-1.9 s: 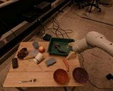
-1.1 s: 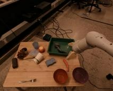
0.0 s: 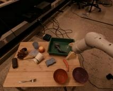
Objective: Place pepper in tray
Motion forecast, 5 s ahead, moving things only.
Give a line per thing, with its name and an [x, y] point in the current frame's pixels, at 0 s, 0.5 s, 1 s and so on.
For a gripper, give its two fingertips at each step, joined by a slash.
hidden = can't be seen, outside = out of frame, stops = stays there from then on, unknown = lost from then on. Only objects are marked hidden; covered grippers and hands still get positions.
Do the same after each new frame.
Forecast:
robot's right gripper: [66, 58]/[68, 45] [65, 58]/[72, 48] [65, 58]/[74, 49] [67, 60]/[75, 51] [67, 62]/[75, 54] [67, 61]/[73, 53] [66, 62]/[71, 53] [66, 62]/[71, 53] [66, 62]/[71, 53] [66, 62]/[71, 53] [63, 65]/[69, 56]

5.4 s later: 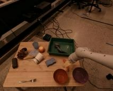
red chili pepper: [67, 65] [67, 65] [67, 65] [67, 65] [67, 65] [68, 58] [70, 50] [70, 47] [69, 47] [69, 47] [69, 45]
robot's right gripper: [63, 66]/[68, 57] [63, 66]/[68, 57] [63, 66]/[67, 57] [62, 65]/[64, 60] [61, 64]/[62, 63] [63, 57]/[63, 56] [67, 46]/[67, 46] [67, 43]/[67, 42] [66, 44]/[66, 43] [65, 43]/[66, 42] [66, 41]/[66, 41]

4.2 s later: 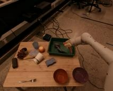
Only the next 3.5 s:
red chili pepper: [69, 47] [69, 46] [69, 45] stops
robot's right gripper: [65, 44]/[65, 43] [66, 42]/[66, 42] [66, 42]/[67, 39] [65, 42]/[67, 39] [65, 42]/[67, 39] [66, 41]/[67, 40] [66, 42]/[67, 39] [64, 44]/[68, 37]

